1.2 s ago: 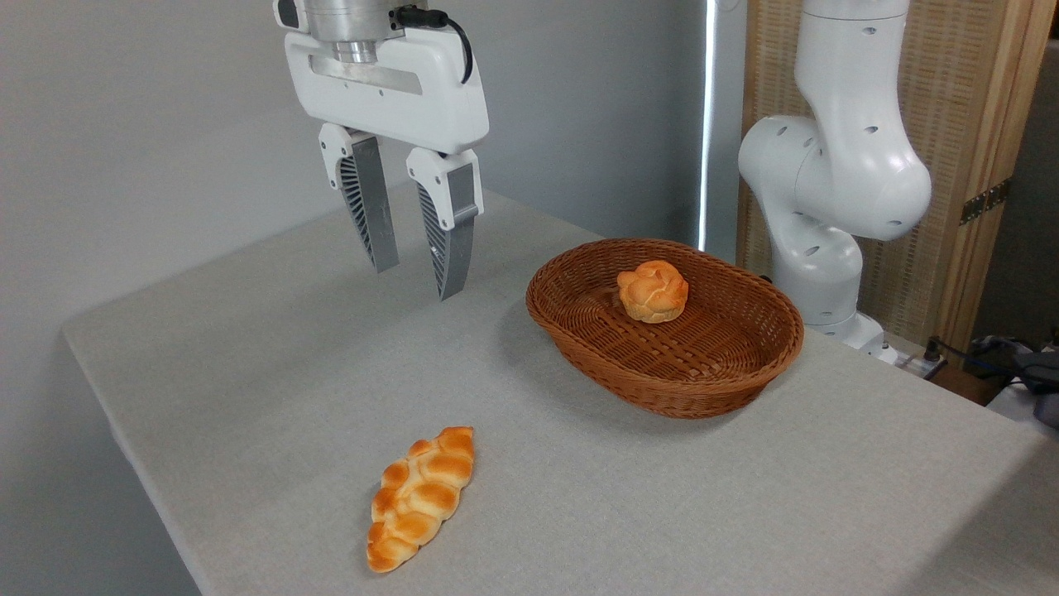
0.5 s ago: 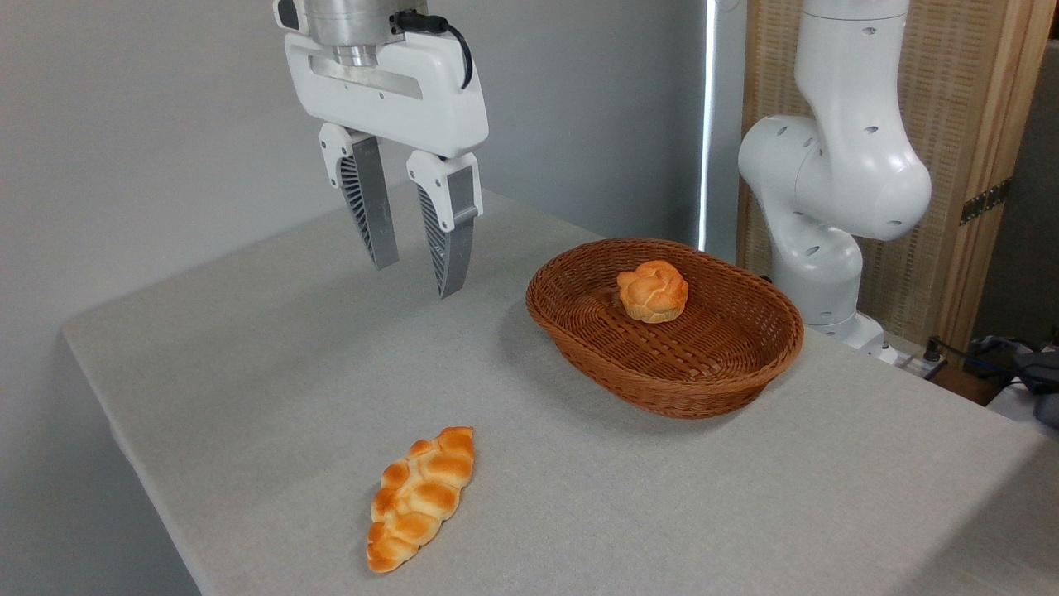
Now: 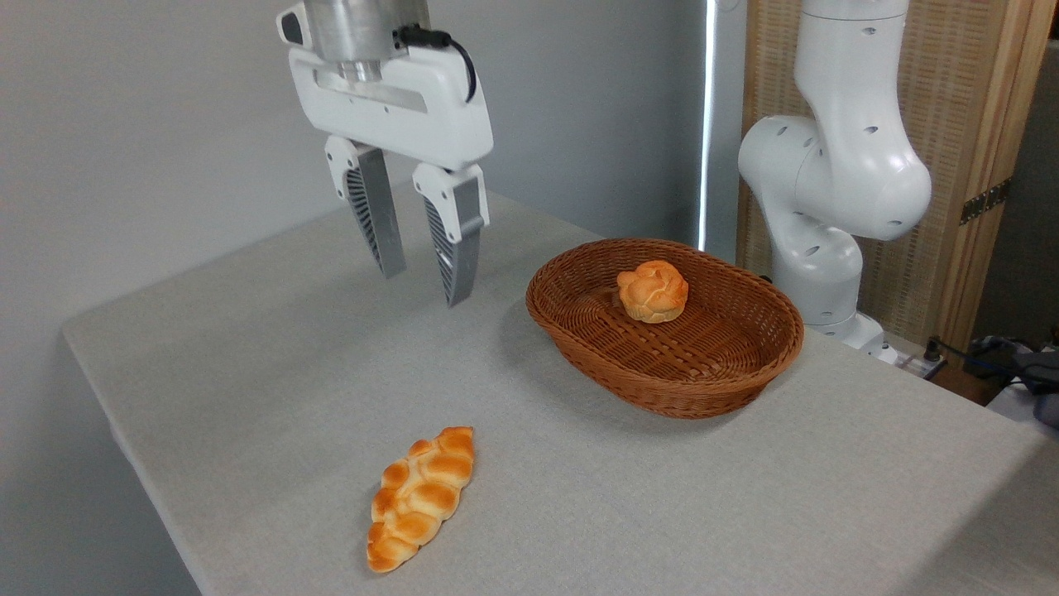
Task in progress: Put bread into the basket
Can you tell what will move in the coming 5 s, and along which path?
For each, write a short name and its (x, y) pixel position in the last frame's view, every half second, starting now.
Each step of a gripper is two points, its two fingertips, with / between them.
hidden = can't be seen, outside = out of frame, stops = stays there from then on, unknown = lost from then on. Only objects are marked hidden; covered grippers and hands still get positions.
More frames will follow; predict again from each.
braided bread loaf: (419, 498) (419, 498) (419, 498) (419, 498) (419, 498) (419, 498) (419, 498) (419, 498) (419, 498) (419, 498) (447, 396)
white two-finger gripper: (395, 275)/(458, 303) (392, 379)/(465, 411) (399, 391)/(475, 419) (399, 391)/(475, 419) (397, 402)/(473, 429) (392, 432)/(463, 460) (388, 464)/(452, 492) (392, 469)/(454, 496) (396, 473)/(456, 500) (399, 473)/(452, 500) (435, 375)/(475, 394)

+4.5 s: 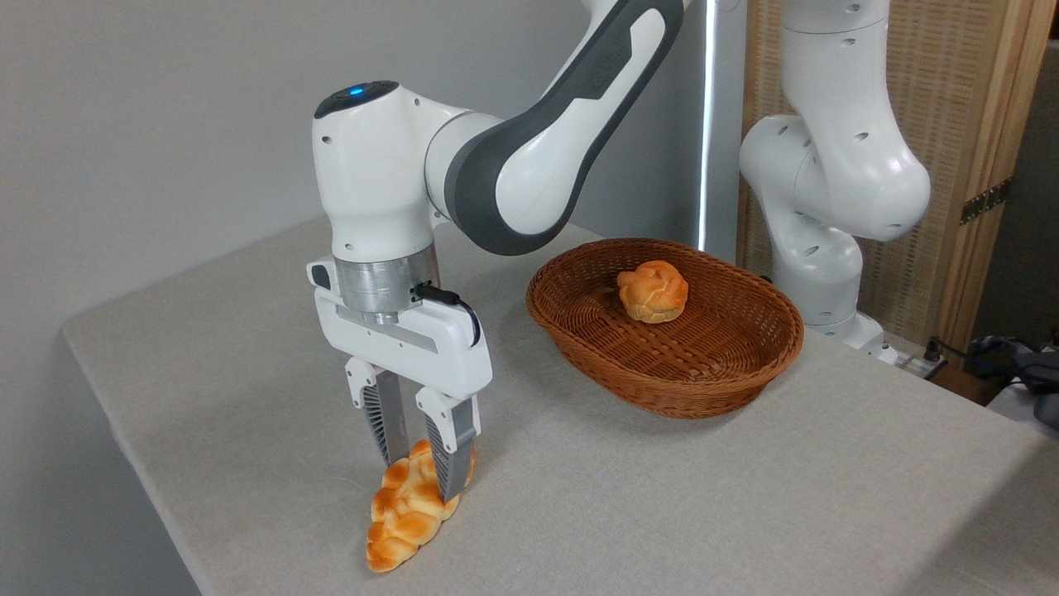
braided bread loaf: (419, 498) (447, 396) (492, 300) (595, 249) (639, 270) (649, 275) (659, 304) (665, 323) stops
white two-finger gripper: (399, 473)/(452, 500) (435, 375)/(475, 394) (485, 284)/(513, 296) (590, 242)/(609, 249) (639, 268)/(652, 277) (649, 275)/(660, 285) (648, 268)/(662, 288) (611, 246)/(635, 268) (533, 220)/(569, 245) (441, 212)/(487, 247) (394, 225)/(444, 259)

